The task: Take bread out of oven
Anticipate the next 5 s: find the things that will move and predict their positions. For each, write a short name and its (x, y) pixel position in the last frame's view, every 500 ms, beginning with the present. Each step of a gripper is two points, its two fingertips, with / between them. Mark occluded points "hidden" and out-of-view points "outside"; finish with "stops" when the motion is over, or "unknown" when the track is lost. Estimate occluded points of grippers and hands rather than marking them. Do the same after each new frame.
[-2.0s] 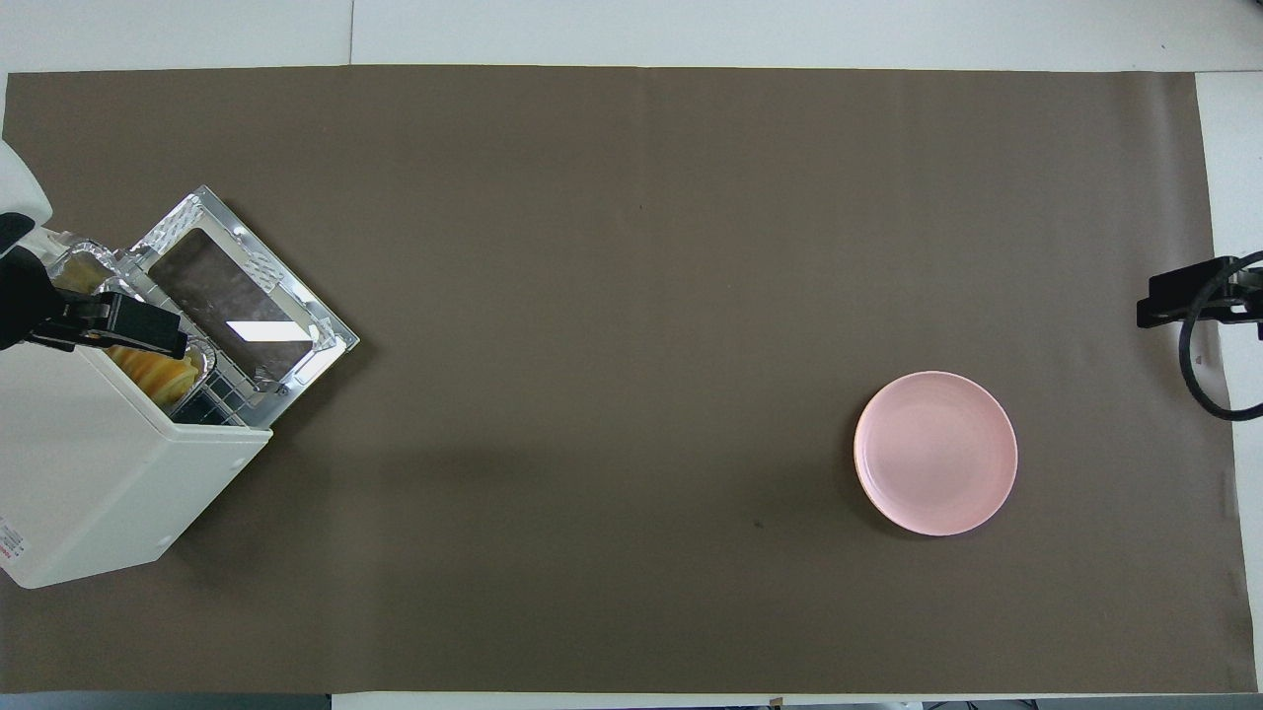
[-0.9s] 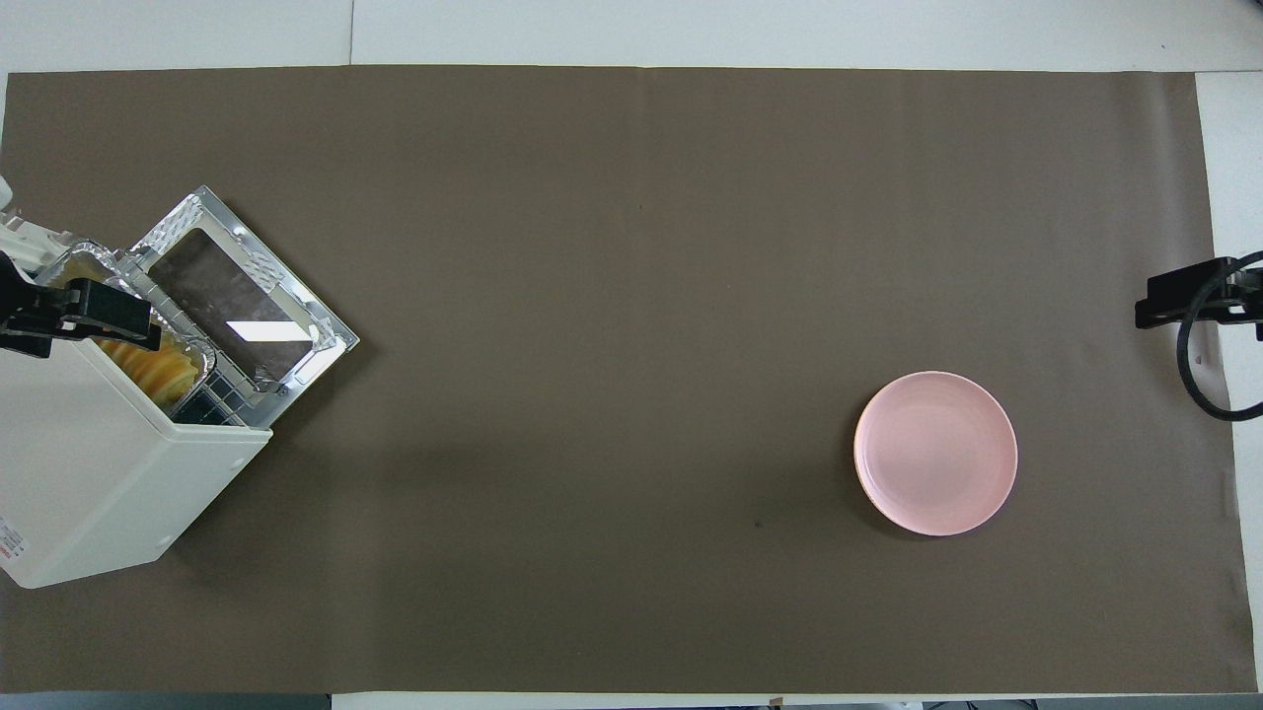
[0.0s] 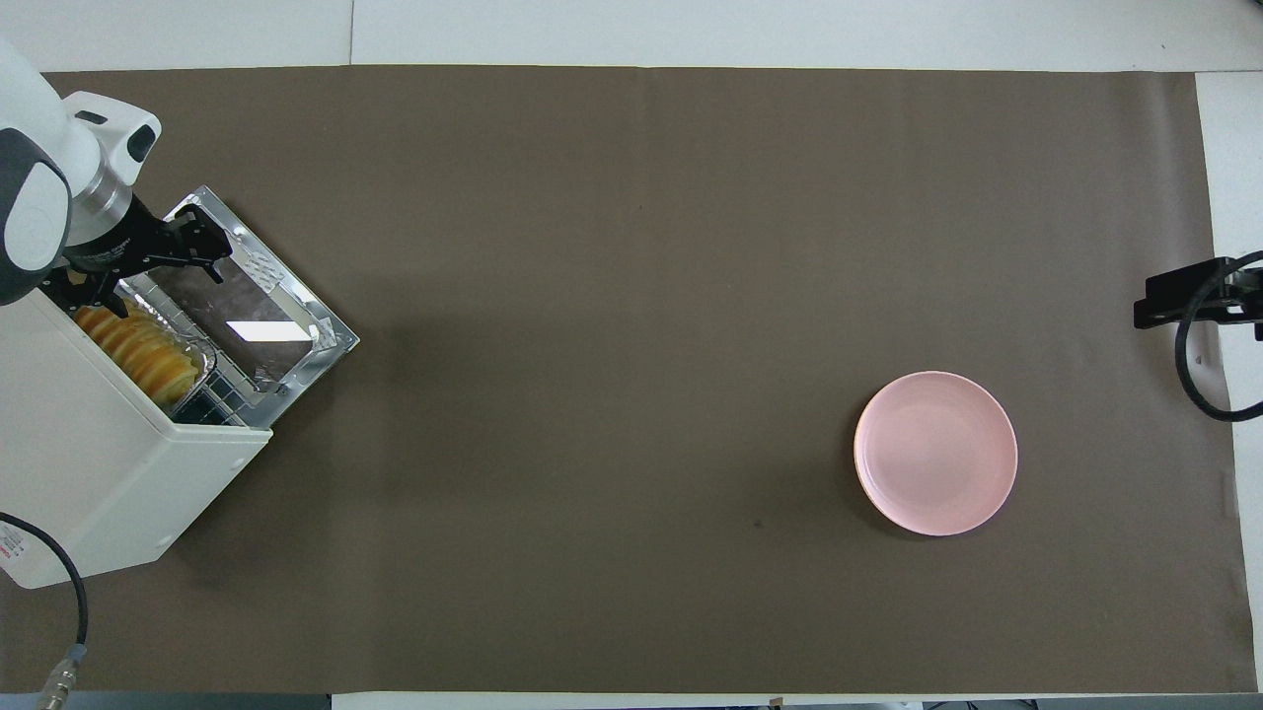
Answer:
foil tray: (126, 327) (126, 327) (126, 327) (126, 327) (132, 324) (164, 320) (270, 314) (437, 318) (579, 328) (637, 334) (653, 343)
yellow ridged bread: (140, 353) (140, 353) (140, 353) (140, 353) (145, 348) (176, 333) (283, 316) (451, 320) (589, 334) (644, 342) (661, 351)
robot's left gripper: (209, 273)/(120, 305) (214, 283)/(132, 320) (226, 285)/(151, 323) (216, 287)/(151, 323) (201, 306)/(171, 324) (202, 305)/(201, 306) (322, 274)/(320, 275) (506, 297)/(504, 298) (648, 323)/(647, 324) (693, 347)/(692, 347) (697, 356)/(696, 356)

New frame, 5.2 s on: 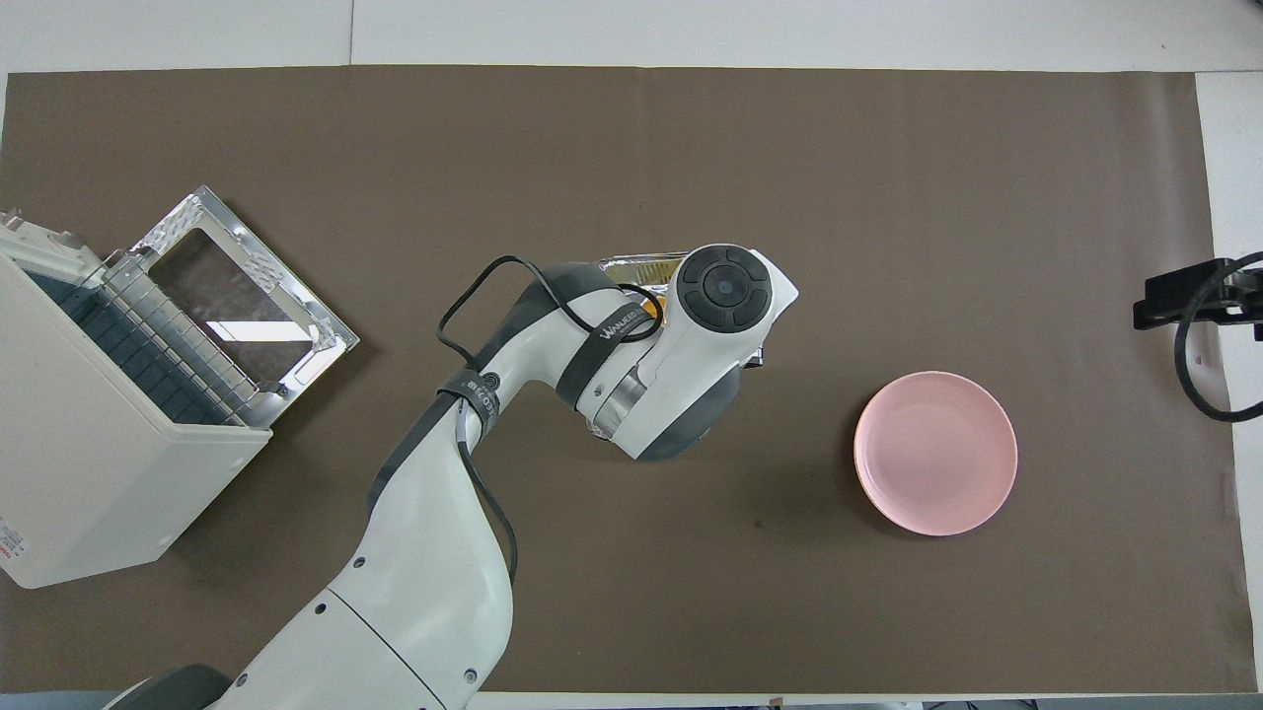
foil tray: (659, 347) (663, 355) (663, 355) (663, 355) (663, 355) (663, 355) (663, 355) (663, 355) (663, 355) (668, 355) (736, 322)
yellow ridged bread: (667, 355) (669, 365) (669, 365) (669, 365) (669, 365) (669, 365) (669, 365) (669, 365) (669, 365) (674, 365) (741, 333)
robot's left gripper: (701, 360)/(700, 360) (720, 362)/(699, 362) (758, 339)/(685, 348) (704, 261)/(627, 285) (511, 216)/(426, 254) (268, 238)/(174, 268) (188, 330)/(84, 349) (156, 361)/(51, 374) (163, 357)/(58, 368) (167, 346)/(63, 356) (166, 324)/(62, 334)
robot's right gripper: (1258, 327)/(1143, 316) (1234, 340)/(1122, 331) (1196, 339)/(1087, 334) (1056, 339)/(960, 342) (930, 331)/(847, 343) (818, 333)/(744, 341) (769, 359)/(698, 358) (765, 363)/(698, 357) (760, 366)/(701, 360) (731, 368)/(704, 366) (719, 360)/(717, 360)

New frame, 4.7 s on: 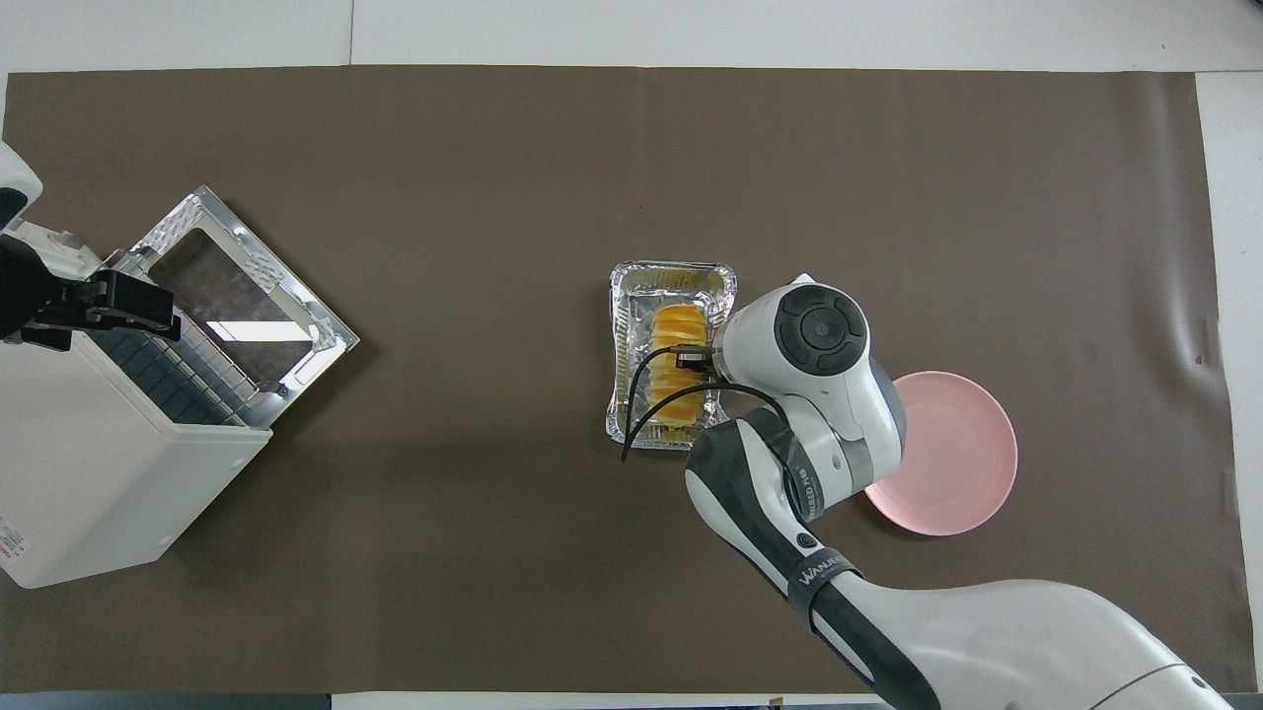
foil tray: (671, 355) (783, 299) (929, 262) (971, 266) (935, 281) (920, 286) (916, 288) stops
yellow ridged bread: (677, 365) (787, 310) (926, 275) (965, 279) (931, 295) (915, 299) (910, 300) (910, 300) (908, 300) (905, 301) (939, 308)
robot's right gripper: (719, 367)/(715, 366) (756, 329)/(755, 329) (974, 277)/(973, 277) (1013, 284)/(1012, 283) (972, 295)/(971, 295) (972, 300)/(945, 299) (1012, 271)/(944, 272) (957, 276)/(890, 274) (939, 289)/(874, 287) (915, 290)/(893, 290) (940, 292)/(933, 292)

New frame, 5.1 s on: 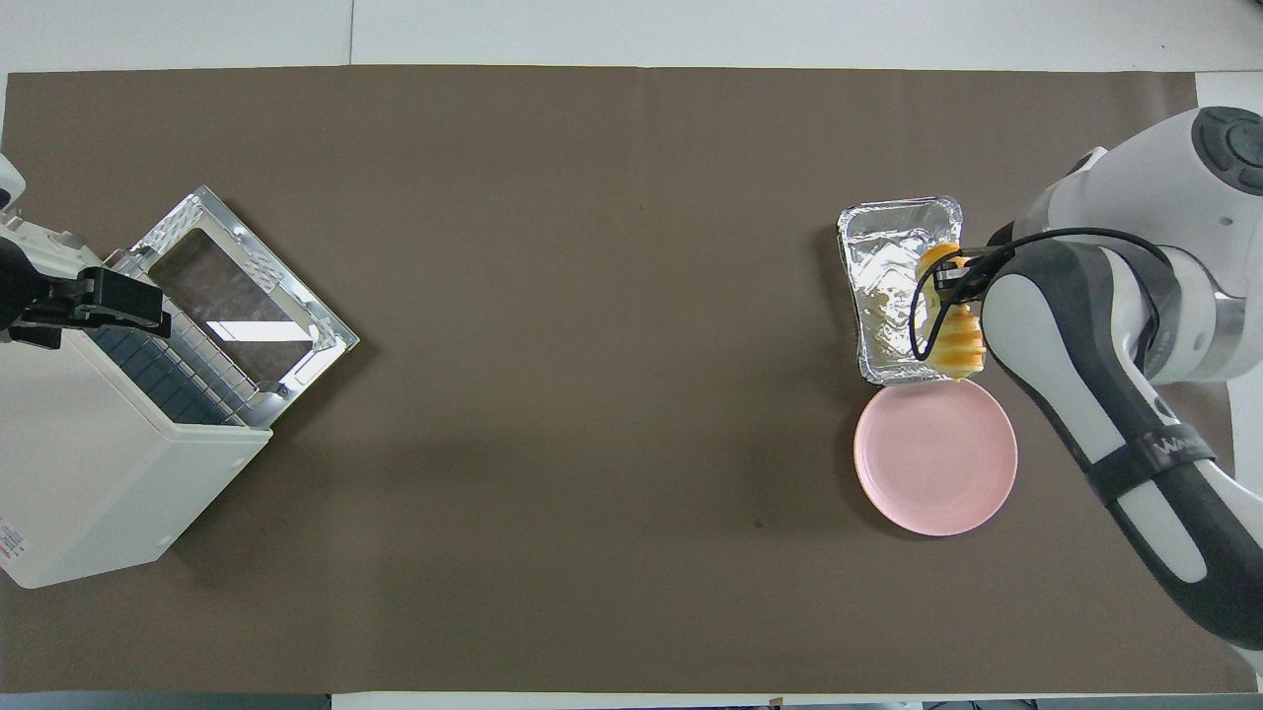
yellow ridged bread: (951, 310) (996, 419) (966, 474) (944, 468) (933, 457) stops
robot's right gripper: (955, 300)/(947, 300) (996, 405)/(988, 405) (968, 474)/(960, 475) (946, 454)/(939, 454) (944, 449)/(930, 449) (994, 412)/(924, 418) (1060, 375)/(973, 382) (1146, 341)/(1043, 351) (1190, 303)/(1082, 309) (1206, 319)/(1098, 322) (1217, 320)/(1109, 324)

